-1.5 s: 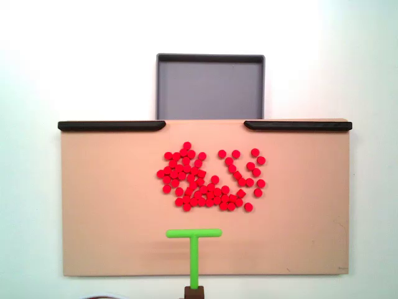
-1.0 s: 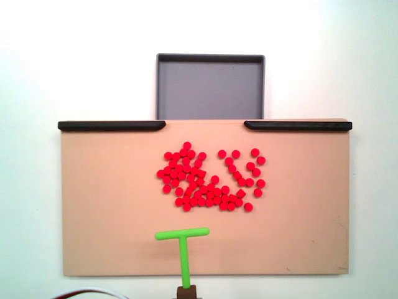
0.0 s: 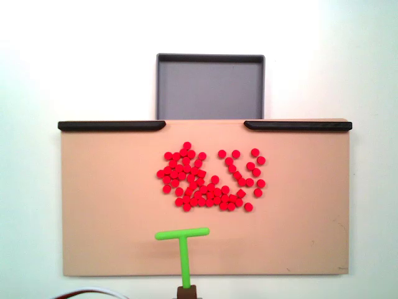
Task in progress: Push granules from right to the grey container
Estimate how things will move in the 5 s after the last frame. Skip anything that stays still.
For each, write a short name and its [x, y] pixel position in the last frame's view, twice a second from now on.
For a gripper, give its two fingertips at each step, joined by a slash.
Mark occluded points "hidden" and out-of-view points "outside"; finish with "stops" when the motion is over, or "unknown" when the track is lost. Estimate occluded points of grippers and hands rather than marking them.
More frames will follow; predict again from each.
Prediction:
green T-shaped pusher with brown handle: [185, 273] [185, 273] [185, 273] [187, 273] [198, 274] [233, 278] [275, 298] [301, 281] [321, 242] [334, 227] [336, 209]
black robot gripper: outside outside outside outside outside [236, 298]/[263, 298] outside [322, 298]/[337, 287] [340, 271]/[355, 245] [353, 254]/[367, 228] [355, 234]/[369, 208]

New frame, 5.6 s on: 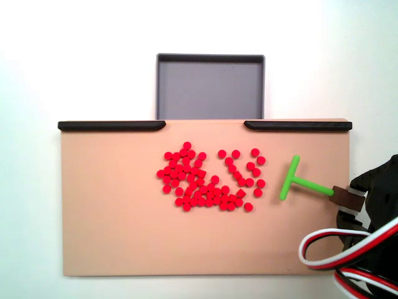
green T-shaped pusher with brown handle: [320, 188] [312, 185] [310, 185] [308, 185] [306, 184] [304, 183] [299, 181] [298, 180] [294, 179] [292, 179] [288, 178]
black robot gripper: [341, 211]/[351, 185] [332, 207]/[342, 181] [329, 206]/[339, 180] [327, 205]/[337, 180] [325, 204]/[335, 179] [323, 203]/[332, 178] [318, 201]/[328, 176] [317, 201]/[326, 175] [313, 199]/[322, 173] [312, 199]/[320, 173] [307, 197]/[315, 171]

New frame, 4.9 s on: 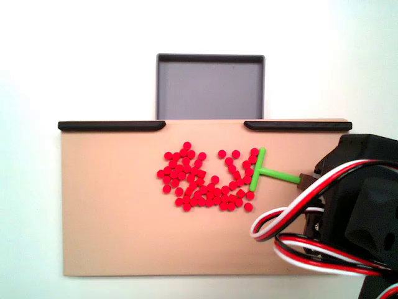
green T-shaped pusher with brown handle: [288, 178] [287, 177] [282, 175] [279, 174] [276, 172] [272, 171] [269, 168] [264, 166] [262, 166] [261, 166] [238, 195]
black robot gripper: [307, 197]/[315, 171] [306, 197]/[314, 171] [301, 195]/[310, 169] [297, 195]/[307, 169] [293, 195]/[304, 168] [288, 194]/[300, 168] [284, 192]/[296, 167] [278, 191]/[291, 166] [275, 190]/[289, 165] [274, 190]/[287, 165] [239, 223]/[261, 208]

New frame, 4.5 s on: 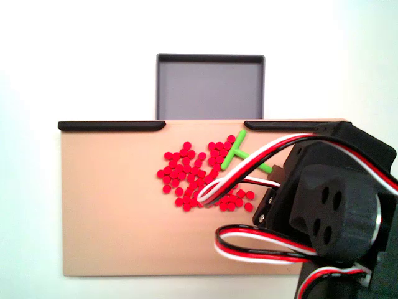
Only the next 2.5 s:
green T-shaped pusher with brown handle: [261, 166] [238, 195] [215, 224] [192, 241] [187, 246] [191, 245]
black robot gripper: [274, 190]/[287, 165] [239, 223]/[261, 208] [204, 256]/[234, 252] [178, 272]/[209, 271] [172, 276]/[203, 277] [175, 276]/[207, 277]

